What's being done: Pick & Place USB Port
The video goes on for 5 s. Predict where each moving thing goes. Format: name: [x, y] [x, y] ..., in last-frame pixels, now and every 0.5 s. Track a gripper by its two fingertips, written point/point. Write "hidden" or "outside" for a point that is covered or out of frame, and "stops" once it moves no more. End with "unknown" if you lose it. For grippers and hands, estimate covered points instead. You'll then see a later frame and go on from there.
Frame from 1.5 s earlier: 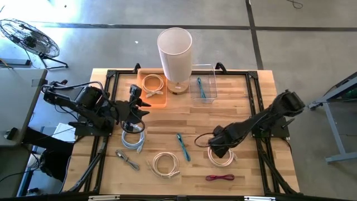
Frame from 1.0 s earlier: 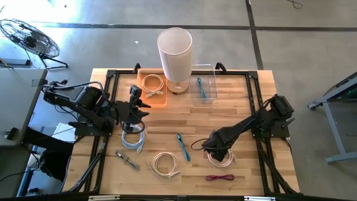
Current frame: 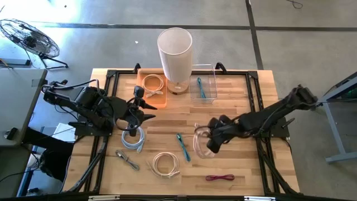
white coiled cable: [204, 141] [204, 138] [204, 135] [196, 106] [192, 97] [193, 101] [188, 104] [184, 106] [185, 103] [181, 94] [160, 88]
robot's left gripper: [157, 109]/[156, 115] [162, 112]/[161, 119] [164, 107]/[163, 116] [178, 108]/[178, 124] [179, 101]/[180, 117] [178, 100]/[180, 115] [180, 106]/[180, 122] [180, 106]/[180, 122] [183, 113]/[183, 117] [181, 108]/[182, 110] [156, 99]/[156, 101]
robot's right gripper: [207, 136]/[208, 135] [201, 131]/[201, 131] [201, 123]/[200, 122] [201, 93]/[201, 91] [199, 84]/[200, 83] [201, 88]/[202, 87] [196, 92]/[196, 91] [191, 93]/[192, 92] [191, 93]/[192, 91] [195, 93]/[198, 87] [220, 86]/[227, 79]

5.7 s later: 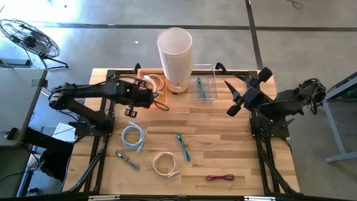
robot's left gripper: [142, 97]/[141, 98] [147, 92]/[146, 93] [149, 87]/[149, 88] [151, 83]/[149, 90] [142, 78]/[140, 84] [134, 106]/[133, 112] [135, 108]/[134, 115] [129, 127]/[125, 133] [133, 124]/[129, 129] [138, 124]/[134, 128] [137, 127]/[133, 131]
robot's right gripper: [225, 80]/[231, 73] [225, 76]/[231, 70] [225, 74]/[231, 68] [225, 73]/[231, 66] [228, 71]/[235, 64] [228, 73]/[234, 66] [220, 83]/[224, 76] [215, 99]/[217, 92] [214, 105]/[215, 97] [211, 110]/[212, 102] [211, 112]/[212, 104]

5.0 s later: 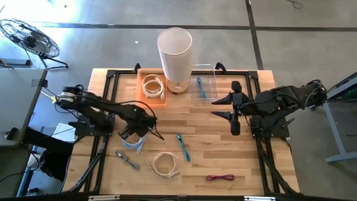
light blue coiled cable: [133, 137] [131, 138] [129, 136] [134, 124] [144, 96] [139, 91] [144, 80] [149, 84] [149, 87] [149, 90] [151, 95]
robot's left gripper: [137, 127]/[133, 131] [136, 126]/[132, 130] [134, 126]/[133, 127] [140, 112]/[139, 113] [138, 83]/[139, 84] [133, 82]/[134, 83] [135, 75]/[135, 76] [140, 80]/[140, 81] [139, 81]/[141, 82] [141, 78]/[144, 81] [143, 85]/[143, 89]
robot's right gripper: [211, 112]/[212, 104] [211, 114]/[212, 106] [212, 114]/[212, 107] [212, 114]/[212, 107] [212, 116]/[212, 110] [214, 122]/[214, 115] [215, 122]/[214, 115] [214, 124]/[214, 117] [213, 126]/[213, 120] stops

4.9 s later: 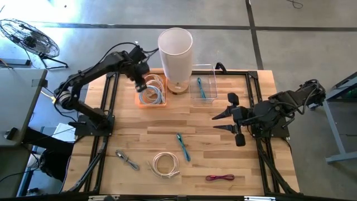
robot's left gripper: [144, 81]/[145, 84] [129, 101]/[128, 106] [121, 123]/[118, 127] [124, 141]/[121, 145] [123, 151]/[119, 155] [122, 159]/[118, 164] [125, 159]/[123, 164] [128, 158]/[125, 162] [128, 157]/[124, 161] [124, 160]/[124, 161] [146, 146]/[146, 147]
robot's right gripper: [213, 126]/[212, 120] [213, 124]/[212, 117] [212, 123]/[212, 116] [212, 123]/[211, 116] [211, 122]/[211, 115] [210, 120]/[210, 112] [207, 139]/[205, 132] [216, 155]/[212, 148] [215, 154]/[212, 147] [214, 152]/[212, 145] [210, 137]/[209, 129]

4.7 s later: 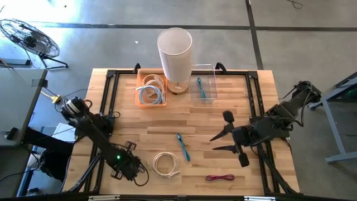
gray bundled USB cable: hidden [165, 128] [171, 126] [180, 124] [187, 122] [188, 121] [188, 120] [189, 117] [189, 116] hidden hidden
robot's left gripper: [128, 160]/[128, 161] [158, 130]/[158, 130] [181, 122]/[181, 123] [192, 124]/[192, 125] [192, 122]/[191, 123] [191, 122]/[191, 122] [192, 121]/[192, 121] [193, 113]/[192, 117] [187, 112]/[184, 121] [166, 113]/[161, 121] [144, 111]/[139, 118]
robot's right gripper: [213, 148]/[211, 141] [209, 134]/[208, 127] [206, 133]/[206, 125] [201, 126]/[201, 119] [193, 123]/[194, 112] [188, 126]/[188, 113] [187, 122]/[187, 112] [187, 115]/[187, 115] [199, 104]/[199, 103] [206, 82]/[206, 82] [207, 74]/[207, 74]

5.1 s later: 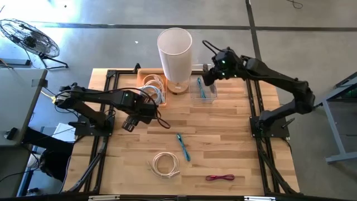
robot's left gripper: [142, 112]/[138, 119] [140, 113]/[136, 120] [140, 113]/[136, 120] [137, 113]/[133, 120] [138, 114]/[133, 121] [146, 123]/[142, 130] [152, 127]/[148, 134] [148, 134]/[144, 141] [143, 138]/[138, 145] stops
robot's right gripper: [206, 74]/[207, 74] [206, 77]/[206, 77] [204, 78]/[210, 75] [199, 102]/[202, 98] [211, 139]/[209, 130] [221, 160]/[219, 150] [230, 174]/[226, 163] [230, 172]/[226, 163] [221, 178]/[219, 168] [216, 179]/[215, 169] [220, 181]/[219, 172]

